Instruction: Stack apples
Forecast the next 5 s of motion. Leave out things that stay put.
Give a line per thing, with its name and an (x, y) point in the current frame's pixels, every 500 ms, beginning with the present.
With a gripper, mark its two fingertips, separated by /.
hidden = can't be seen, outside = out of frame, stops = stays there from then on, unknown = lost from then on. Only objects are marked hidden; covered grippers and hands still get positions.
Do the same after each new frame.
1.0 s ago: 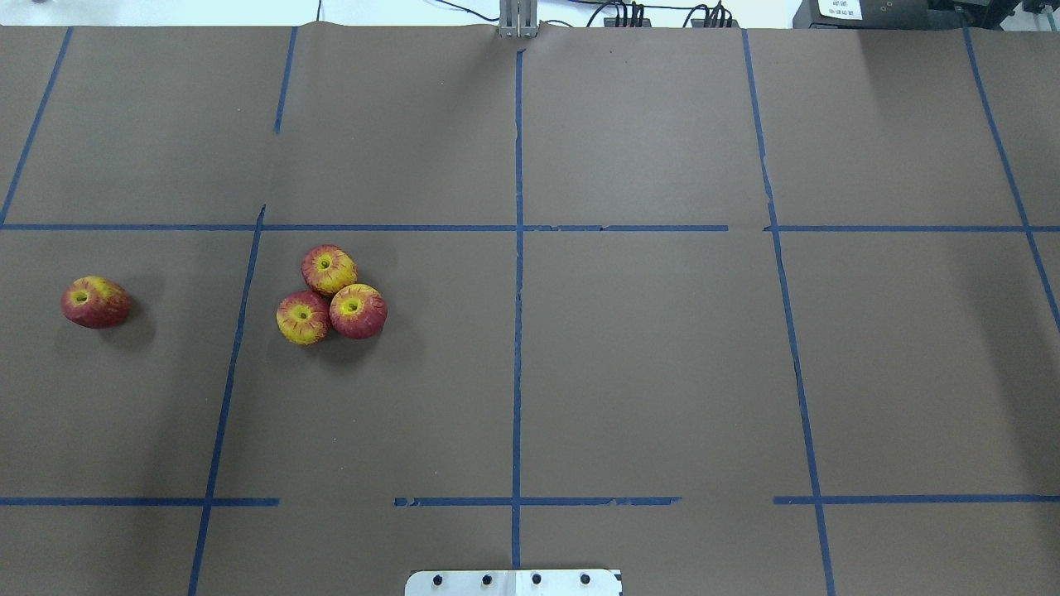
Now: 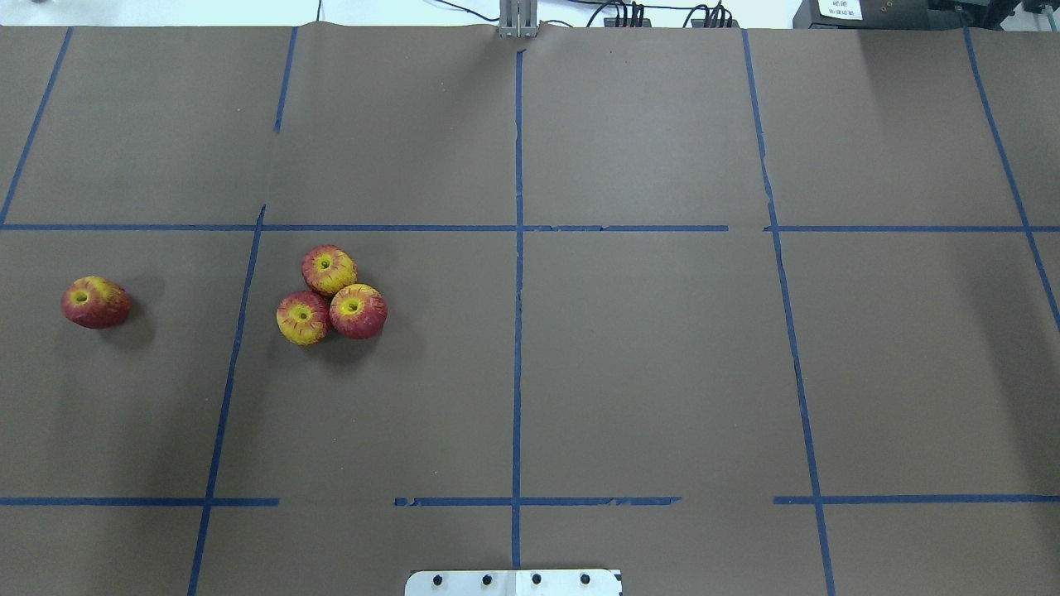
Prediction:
red-yellow apple: (96, 303) (96, 303) (96, 303) (96, 303) (96, 303) (96, 303) (96, 303) (141, 278) (238, 262) (288, 277) (301, 281)
black two-finger gripper: outside (30, 260)/(0, 265) (86, 279)/(22, 284) (106, 288)/(38, 291) (116, 294)/(48, 297) (124, 305)/(59, 308) (126, 307)/(63, 309) (174, 278)/(107, 282) (271, 257)/(209, 273) (319, 268)/(261, 290) (331, 273)/(275, 296)

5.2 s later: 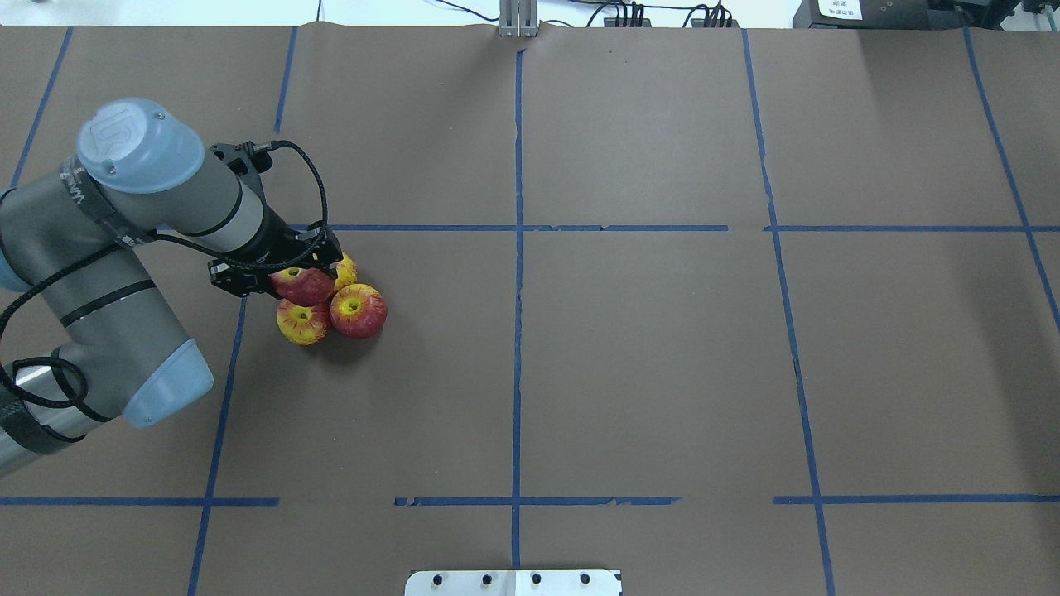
black two-finger gripper: (333, 273)/(277, 296) (341, 276)/(283, 299) (343, 276)/(283, 300) (348, 275)/(281, 301) (336, 252)/(267, 282) (291, 207)/(219, 235) (162, 184)/(86, 190) outside outside outside outside

